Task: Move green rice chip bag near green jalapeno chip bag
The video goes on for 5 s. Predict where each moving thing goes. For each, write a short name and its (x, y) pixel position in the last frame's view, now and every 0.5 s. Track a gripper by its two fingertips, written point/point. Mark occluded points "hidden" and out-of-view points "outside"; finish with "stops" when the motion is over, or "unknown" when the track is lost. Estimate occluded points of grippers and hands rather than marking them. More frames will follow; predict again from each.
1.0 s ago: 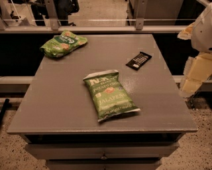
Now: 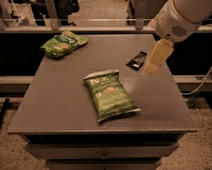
green rice chip bag: (63, 44) (63, 44) (63, 44) (63, 44) (63, 44) (63, 44) (63, 44) (63, 44) (63, 43) (70, 40) (81, 42)
robot gripper: (145, 74)/(148, 25) (120, 65)/(129, 20) (111, 63)/(123, 19) (83, 59)/(95, 24) (56, 55)/(68, 29) (47, 57)/(59, 33) (42, 58)/(56, 36) (46, 53)/(55, 38) (50, 47)/(55, 41) (60, 38)/(63, 34) (75, 40)/(78, 36)

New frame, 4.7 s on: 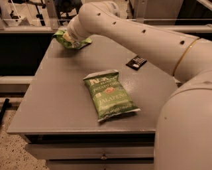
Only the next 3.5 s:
green rice chip bag: (72, 40) (86, 44) (92, 49) (94, 54) (97, 60) (97, 63) (97, 64) (97, 64)
robot gripper: (64, 37)/(67, 33) (80, 41)/(83, 37) (89, 47)/(92, 42) (95, 52)/(97, 46) (100, 58)/(102, 51) (100, 67)/(103, 51) (111, 70)/(119, 40) (122, 70)/(135, 30)

